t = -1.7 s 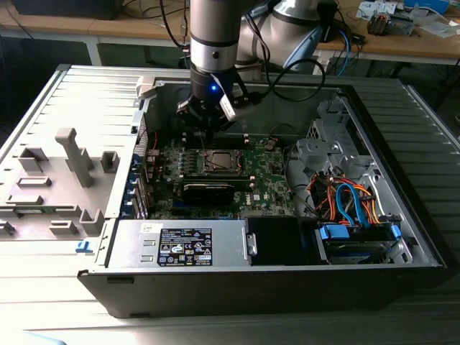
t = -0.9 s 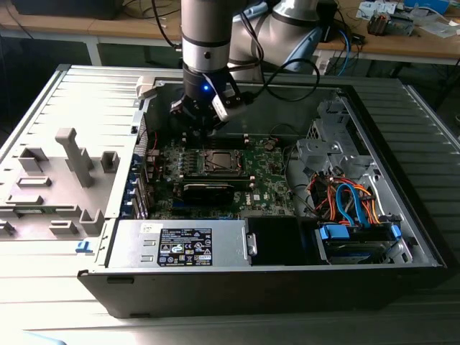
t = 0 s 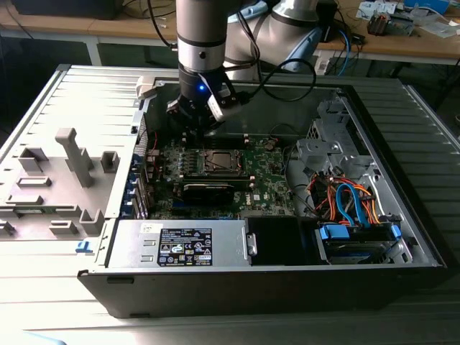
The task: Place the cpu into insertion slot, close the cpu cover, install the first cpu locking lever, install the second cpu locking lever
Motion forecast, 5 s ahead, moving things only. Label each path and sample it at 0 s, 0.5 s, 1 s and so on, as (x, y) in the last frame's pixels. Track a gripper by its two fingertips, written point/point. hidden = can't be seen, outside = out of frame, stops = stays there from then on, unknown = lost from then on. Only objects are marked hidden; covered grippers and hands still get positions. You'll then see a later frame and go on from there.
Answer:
first metal CPU locking lever: (202, 142) (202, 142) (202, 142) (202, 142) (202, 142) (202, 141) (203, 141) (204, 140) (208, 141) (217, 143) (218, 143)
gripper: (200, 142)/(200, 142) (198, 142)/(198, 142) (195, 141)/(195, 141) (193, 141)/(193, 141) (193, 139)/(193, 139) (193, 137)/(193, 137) (195, 132)/(195, 132) (201, 133)/(200, 133) (202, 133)/(202, 133) stops

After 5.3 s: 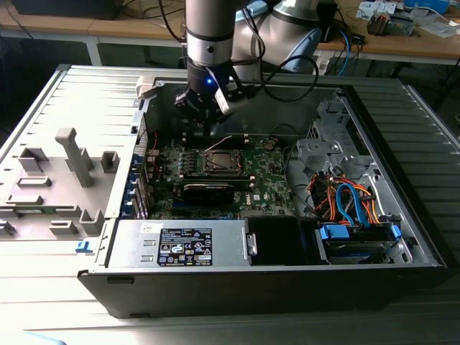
gripper: (207, 135)/(207, 135) (208, 137)/(208, 137) (209, 137)/(208, 137) (209, 138)/(209, 138) (209, 138)/(209, 138) (210, 139)/(210, 139) (210, 140)/(210, 140) (211, 142)/(211, 142) stops

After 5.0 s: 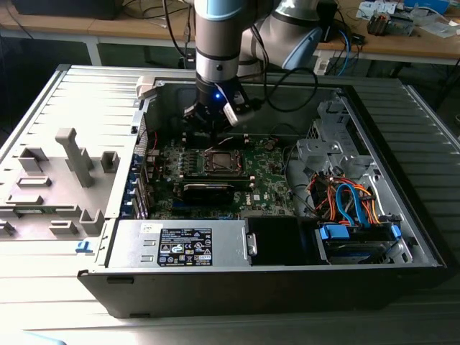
gripper: (213, 144)/(213, 144) (216, 145)/(216, 145) (219, 146)/(219, 146) (222, 148)/(222, 148) (225, 148)/(225, 148) (227, 149)/(227, 149) (229, 149)/(228, 149) (229, 147)/(229, 147) (229, 146)/(229, 146) (229, 149)/(229, 149) (229, 153)/(229, 153)

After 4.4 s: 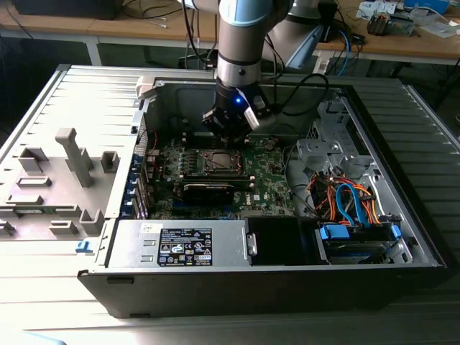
gripper: (229, 148)/(229, 148) (229, 152)/(229, 152) (230, 156)/(229, 157) (230, 161)/(230, 161) (230, 162)/(230, 162) (231, 158)/(231, 158) stops

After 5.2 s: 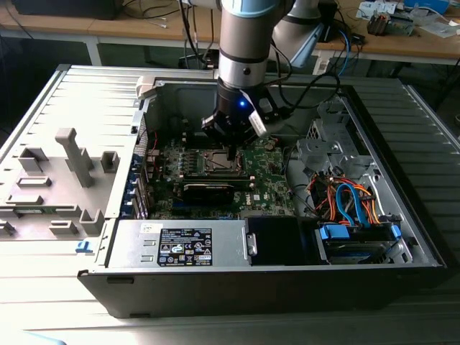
gripper: (232, 157)/(231, 157) (232, 162)/(232, 162) (232, 159)/(231, 159) (231, 160)/(231, 160) (230, 164)/(230, 164) (226, 166)/(225, 167) (219, 168)/(218, 168) (217, 169)/(216, 169) (214, 170)/(214, 170) (211, 171)/(210, 171) (208, 173)/(207, 173)

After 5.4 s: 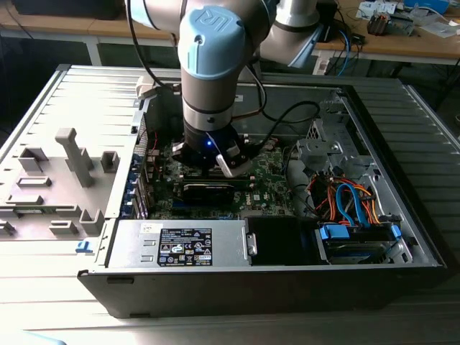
gripper: (206, 173)/(205, 173) (204, 174)/(203, 174) (202, 174)/(202, 174) (201, 174)/(201, 174) (201, 173)/(201, 173) (201, 174)/(201, 174) (201, 171)/(201, 171) (206, 171)/(205, 171) (214, 170)/(214, 170) (220, 167)/(220, 167) (221, 162)/(221, 162)

